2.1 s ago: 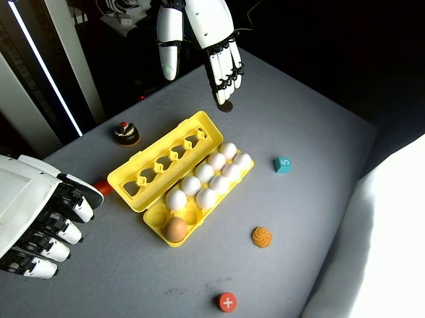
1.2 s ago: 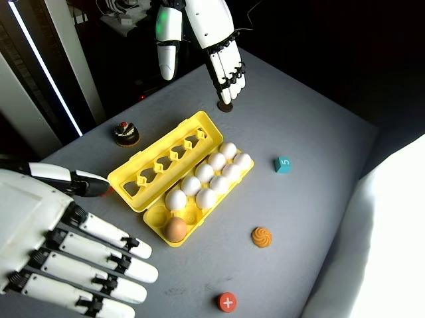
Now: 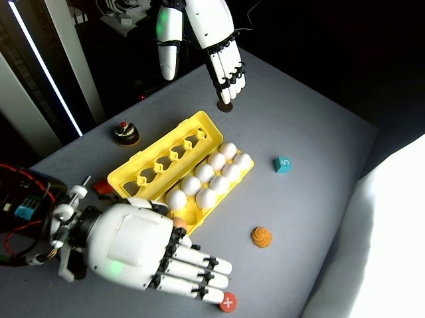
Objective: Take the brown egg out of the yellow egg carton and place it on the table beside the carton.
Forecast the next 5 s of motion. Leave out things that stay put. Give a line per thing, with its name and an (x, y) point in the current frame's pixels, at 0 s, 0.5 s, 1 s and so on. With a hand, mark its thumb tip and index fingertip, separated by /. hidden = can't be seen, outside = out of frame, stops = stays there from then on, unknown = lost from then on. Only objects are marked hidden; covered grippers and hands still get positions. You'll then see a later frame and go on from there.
brown egg: (175, 229) (176, 229) (178, 228) (183, 224) (184, 224) (184, 224) (185, 225) (186, 226) stops
left robot hand: (167, 211)/(191, 246) (169, 211)/(191, 239) (169, 216)/(190, 240) (174, 213)/(198, 234) (175, 212)/(202, 230) (175, 213)/(203, 230) (176, 214)/(202, 231) (176, 215)/(201, 232) (177, 215)/(208, 232) stops

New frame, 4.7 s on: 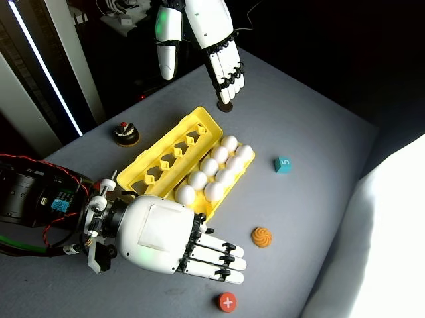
brown egg: (189, 226) (190, 226) (184, 232) (171, 247) (166, 254) (163, 257) (155, 261) (149, 262) (150, 264) (150, 268) (146, 265)
left robot hand: (178, 215)/(205, 231) (179, 215)/(206, 231) (174, 220)/(207, 238) (162, 234)/(192, 258) (158, 240)/(182, 267) (155, 243)/(178, 270) (146, 250)/(170, 279) (142, 249)/(172, 282) (145, 244)/(178, 280) (123, 229)/(155, 275) (73, 197)/(69, 248)

